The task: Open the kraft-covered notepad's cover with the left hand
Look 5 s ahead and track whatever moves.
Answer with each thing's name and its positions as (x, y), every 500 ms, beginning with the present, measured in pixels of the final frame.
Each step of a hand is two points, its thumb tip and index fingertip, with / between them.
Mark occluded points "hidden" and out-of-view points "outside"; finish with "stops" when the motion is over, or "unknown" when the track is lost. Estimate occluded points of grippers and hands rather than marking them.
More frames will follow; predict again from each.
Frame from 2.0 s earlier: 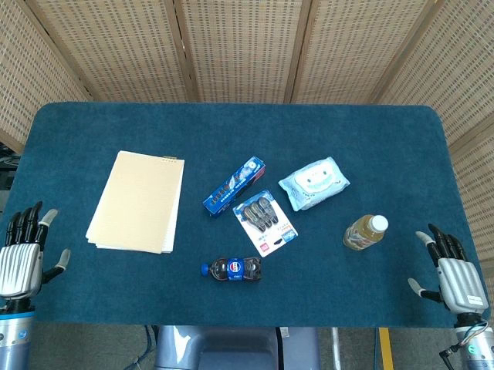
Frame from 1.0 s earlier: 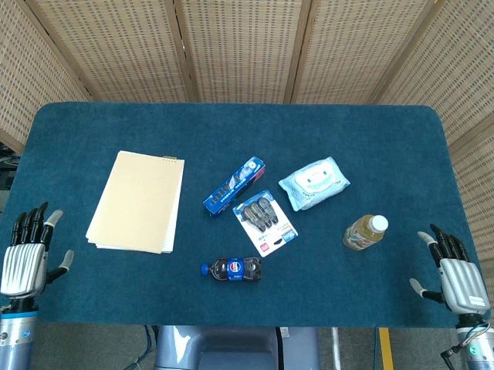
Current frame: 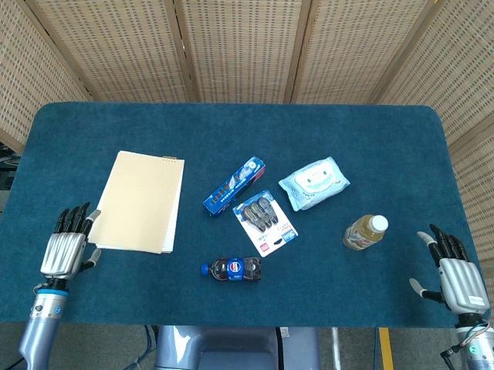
kraft-covered notepad: (137, 202) (137, 202) (137, 202) (137, 202) (137, 202) (137, 202) (139, 198) (140, 197) (140, 195) (142, 191) (144, 188)
left robot hand: (99, 250)/(99, 211) (108, 249)/(112, 212) (113, 249)/(118, 213) (115, 249)/(119, 214) (115, 248)/(120, 214) (116, 246)/(120, 213) (116, 243)/(120, 210) (117, 240)/(121, 208) (118, 239)/(122, 207) (121, 234)/(126, 204) (124, 228)/(130, 201)

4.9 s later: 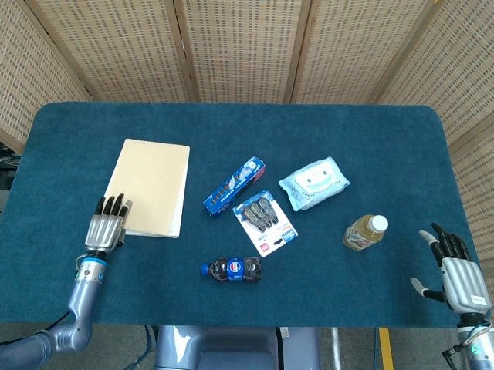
kraft-covered notepad: (144, 188) (144, 187) (144, 186) (144, 186) (144, 186) (144, 186) (141, 192) (138, 200) (137, 209) (136, 221) (136, 234)
left robot hand: (124, 230)/(130, 202) (123, 225)/(130, 197) (121, 219)/(126, 190) (118, 212)/(120, 189) (116, 207)/(116, 187) (113, 205)/(113, 186) (113, 212)/(114, 193) (114, 222)/(117, 203) (115, 234)/(120, 215) (115, 247)/(121, 228) (114, 262)/(121, 242)

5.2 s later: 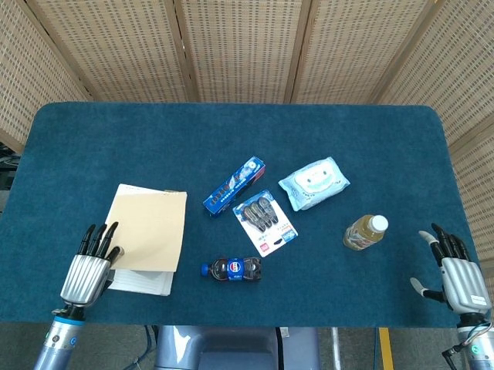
kraft-covered notepad: (136, 239) (138, 253) (140, 266) (143, 275) (144, 277) (144, 275) (144, 271) (144, 262) (145, 251) (146, 244) (149, 236)
left robot hand: (113, 268)/(121, 248) (114, 284)/(123, 264) (116, 300)/(126, 279) (115, 308)/(126, 286) (113, 290)/(123, 268) (113, 249)/(120, 229) (116, 215)/(121, 195) (119, 189)/(124, 170) (121, 167)/(125, 150) (127, 154)/(131, 139) (135, 148)/(139, 128)

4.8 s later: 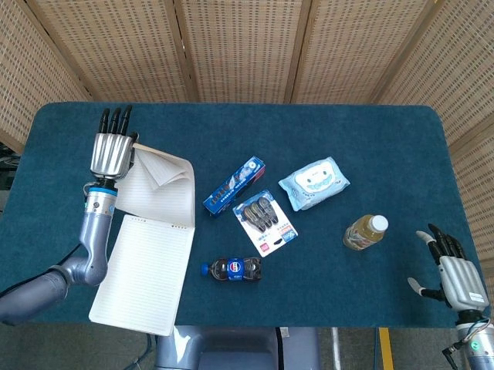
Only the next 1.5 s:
kraft-covered notepad: (147, 241) (154, 227) (157, 230) (157, 230)
left robot hand: (134, 150)/(137, 135) (138, 146)/(141, 117) (136, 150)/(137, 113) (122, 175)/(124, 136)

